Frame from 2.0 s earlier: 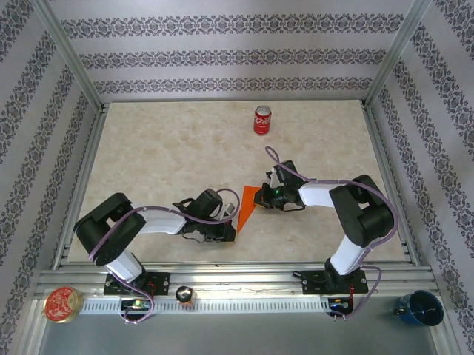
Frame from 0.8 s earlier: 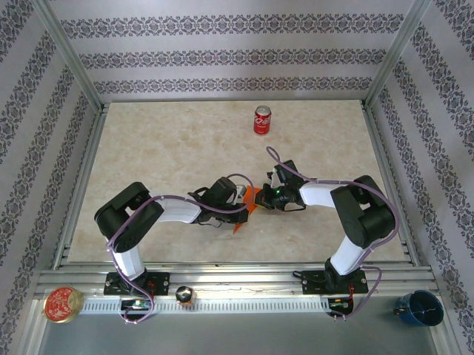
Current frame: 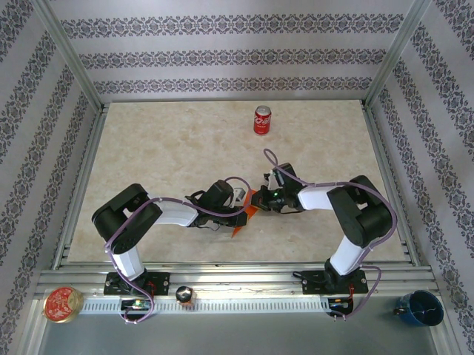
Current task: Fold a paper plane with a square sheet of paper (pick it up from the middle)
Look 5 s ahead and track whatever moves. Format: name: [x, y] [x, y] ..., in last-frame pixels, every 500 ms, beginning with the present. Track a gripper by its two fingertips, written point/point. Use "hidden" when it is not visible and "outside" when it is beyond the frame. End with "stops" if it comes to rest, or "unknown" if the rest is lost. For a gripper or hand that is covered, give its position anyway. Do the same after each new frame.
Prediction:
robot's left gripper: [246, 222]/[246, 222] [247, 222]/[247, 222] [247, 223]/[247, 223] [247, 223]/[247, 223] [246, 224]/[246, 224] [259, 211]/[259, 211] [251, 218]/[251, 218] [244, 223]/[244, 223] [233, 236]/[233, 236] [225, 233]/[225, 233] [231, 216]/[236, 215]
robot's right gripper: [251, 203]/[251, 203] [267, 190]/[267, 191] [258, 189]/[260, 191] [268, 183]/[268, 183] [260, 200]/[261, 200] [259, 200]/[260, 200] [259, 200]/[259, 200] [259, 200]/[259, 200] [259, 200]/[259, 200] [258, 200]/[259, 200] [260, 192]/[263, 193]

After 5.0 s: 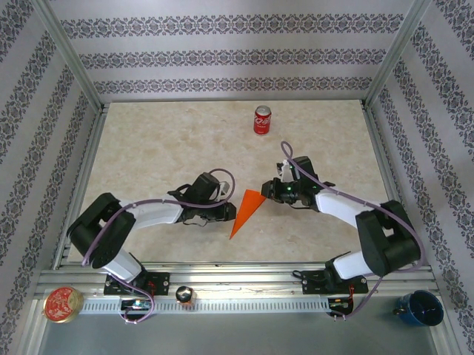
robot's left gripper: [231, 216]/[235, 215] [234, 215]/[239, 214] [231, 210]/[237, 210] [233, 215]/[239, 215] [235, 216]/[242, 216] [238, 217]/[244, 217] [241, 218]/[246, 218] [243, 217]/[246, 217] [246, 216]/[246, 216] [244, 207]/[245, 207] [241, 208]/[241, 208]
robot's right gripper: [260, 192]/[263, 193] [264, 199]/[267, 201] [263, 199]/[266, 200] [263, 200]/[266, 202] [263, 201]/[266, 202] [261, 204]/[264, 205] [259, 207]/[261, 209] [259, 207]/[261, 209] [258, 207]/[261, 209] [253, 199]/[260, 203] [246, 199]/[252, 203]

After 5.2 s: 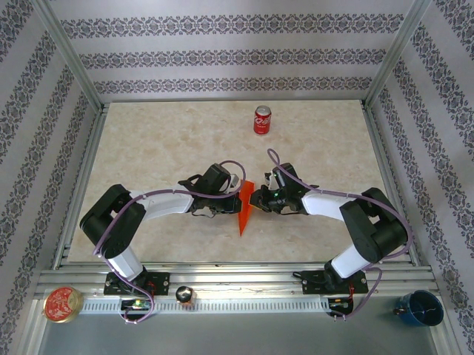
robot's left gripper: [240, 209]/[241, 209] [236, 207]/[242, 207] [235, 204]/[242, 204] [235, 209]/[242, 208] [235, 211]/[242, 210] [232, 210]/[240, 209] [230, 210]/[240, 209] [230, 209]/[240, 208] [231, 212]/[240, 212] [236, 212]/[244, 211] [239, 213]/[244, 212]

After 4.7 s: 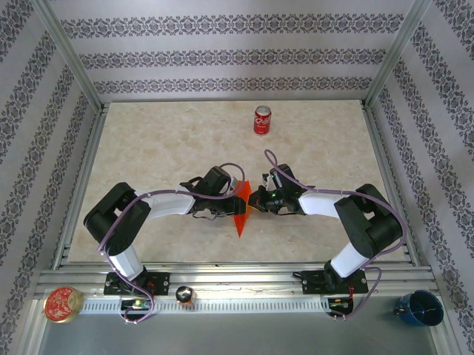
orange folded paper: [242, 204] [242, 204] [243, 205] [240, 203] [224, 193] [220, 191] [220, 192] [220, 193] [221, 191] [222, 187] [220, 186]
robot's left gripper: [237, 212]/[245, 211] [240, 212]/[245, 211] [242, 212]/[245, 212] [241, 212]/[242, 212] [223, 198]/[223, 198] [218, 199]/[218, 199] [218, 201]/[218, 201] [217, 201]/[219, 201] [216, 200]/[221, 201] [215, 195]/[224, 195] [214, 192]/[224, 191]
robot's right gripper: [247, 204]/[248, 204] [247, 203]/[248, 204] [247, 203]/[248, 204] [246, 203]/[249, 204] [256, 196]/[261, 200] [255, 196]/[262, 201] [254, 196]/[262, 202] [254, 196]/[262, 202] [254, 196]/[262, 203] [256, 194]/[265, 201] [261, 190]/[270, 197]

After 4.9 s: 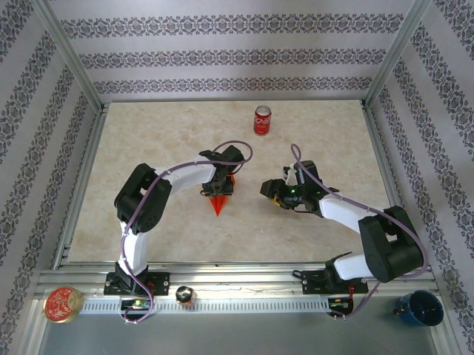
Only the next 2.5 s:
robot's left gripper: [214, 193]/[224, 193] [208, 177]/[222, 176] [137, 180]/[164, 176] [136, 181]/[162, 182] [136, 167]/[162, 166] [136, 166]/[162, 165]
robot's right gripper: [260, 191]/[268, 197] [277, 179]/[292, 185] [308, 164]/[334, 166] [308, 168]/[333, 169] [307, 161]/[332, 162] [307, 161]/[332, 162]

